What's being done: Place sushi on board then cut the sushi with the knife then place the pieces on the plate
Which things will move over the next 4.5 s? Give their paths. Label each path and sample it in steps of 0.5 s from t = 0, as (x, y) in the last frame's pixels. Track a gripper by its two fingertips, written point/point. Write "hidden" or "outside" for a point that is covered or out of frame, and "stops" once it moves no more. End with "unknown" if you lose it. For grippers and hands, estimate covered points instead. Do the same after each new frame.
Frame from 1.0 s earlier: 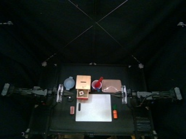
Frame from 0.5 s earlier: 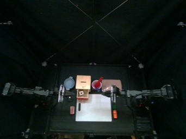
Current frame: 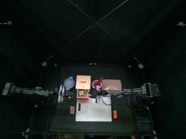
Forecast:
toy sushi piece: (81, 93) (81, 93) hidden hidden hidden hidden hidden hidden hidden (96, 98)
robot's right gripper: (87, 98)/(87, 91) (83, 97)/(83, 90) (82, 96)/(81, 90) (82, 96)/(80, 90) (82, 96)/(81, 90) (82, 96)/(80, 91) (83, 95)/(82, 90) (94, 99)/(93, 93) (98, 101)/(97, 95) (96, 104)/(95, 98)

